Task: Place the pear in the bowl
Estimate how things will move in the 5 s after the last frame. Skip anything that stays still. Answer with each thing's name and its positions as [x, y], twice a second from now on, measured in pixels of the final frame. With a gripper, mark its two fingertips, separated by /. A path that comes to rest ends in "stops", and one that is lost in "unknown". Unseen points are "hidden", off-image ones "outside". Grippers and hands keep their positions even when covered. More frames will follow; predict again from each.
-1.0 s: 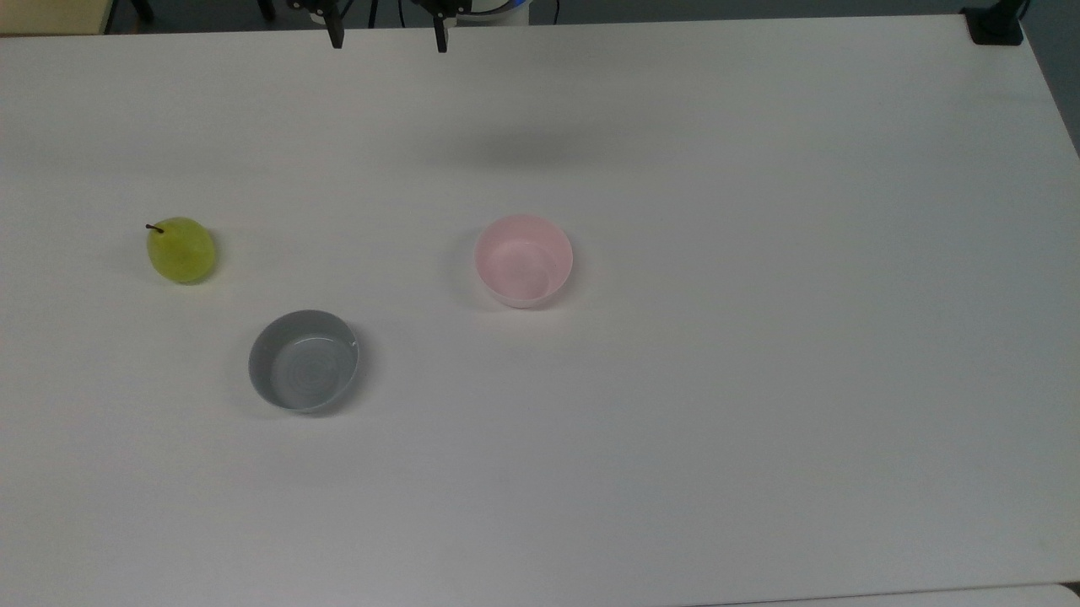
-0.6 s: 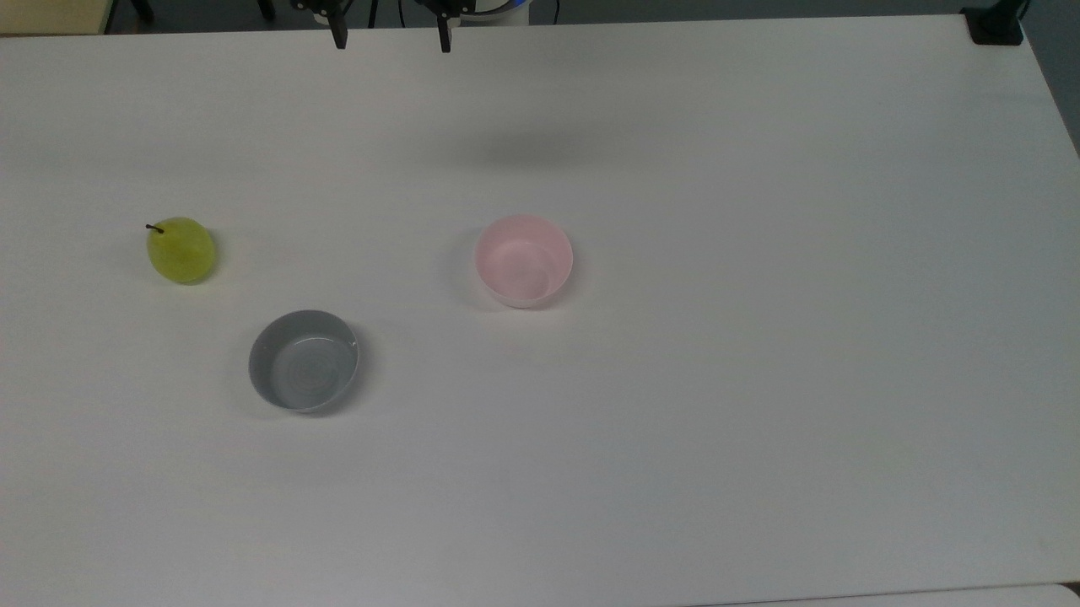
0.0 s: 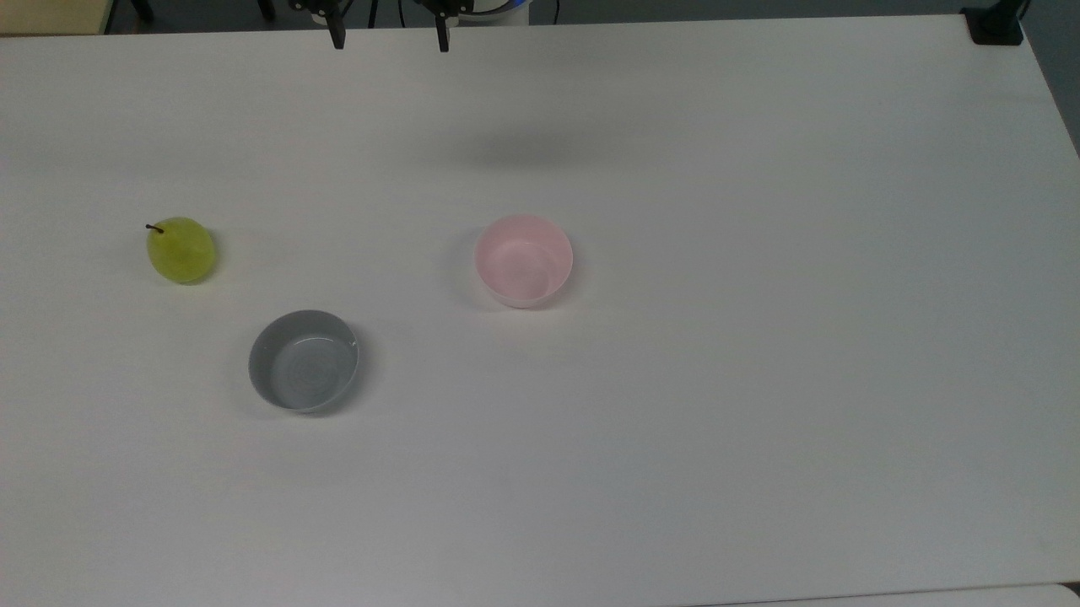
green pear: [181, 250] [181, 250] [181, 250] [181, 250] [181, 250] [181, 250] [182, 251] [181, 251] [191, 234] [229, 195] [358, 166]
gripper: [344, 44]/[439, 46] [260, 50]/[356, 39] [136, 126]/[232, 126] [115, 198]/[202, 202] [125, 228]/[207, 232] [139, 248]/[211, 250] [153, 250]/[200, 252] [153, 250]/[197, 251] [152, 230]/[196, 232] [197, 193]/[243, 191] [328, 157]/[376, 154]

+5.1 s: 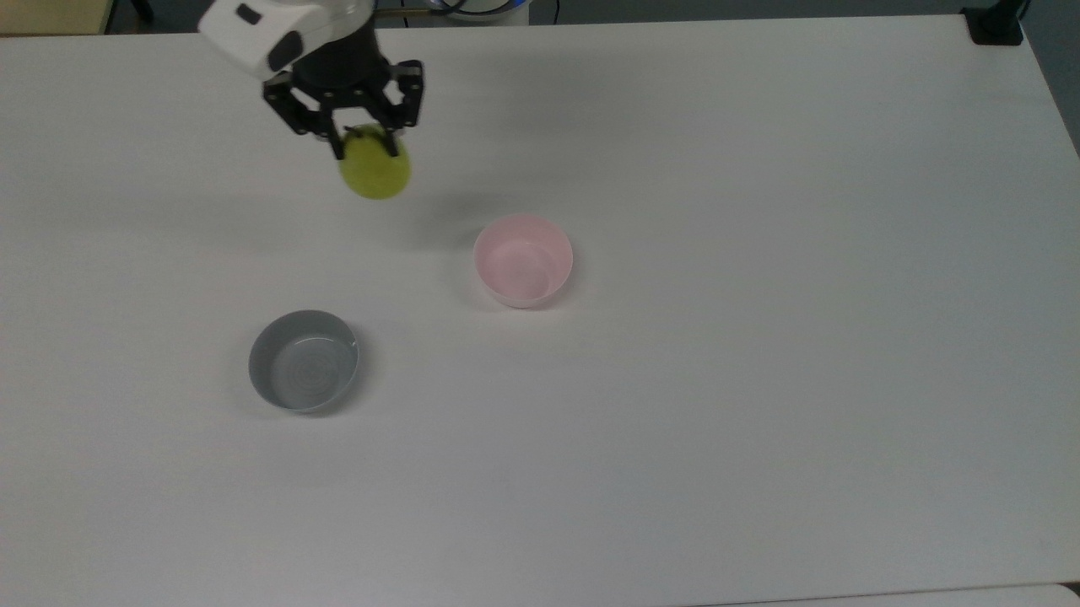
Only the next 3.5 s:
green pear: [375, 162] [478, 173] [506, 227] [521, 256] stops
gripper: [346, 156]/[394, 153] [454, 168]/[502, 164] [484, 226]/[529, 223] [504, 259]/[546, 257] [507, 265]/[548, 263] [488, 262]/[564, 257] [448, 195]/[533, 193] [352, 66]/[446, 75]

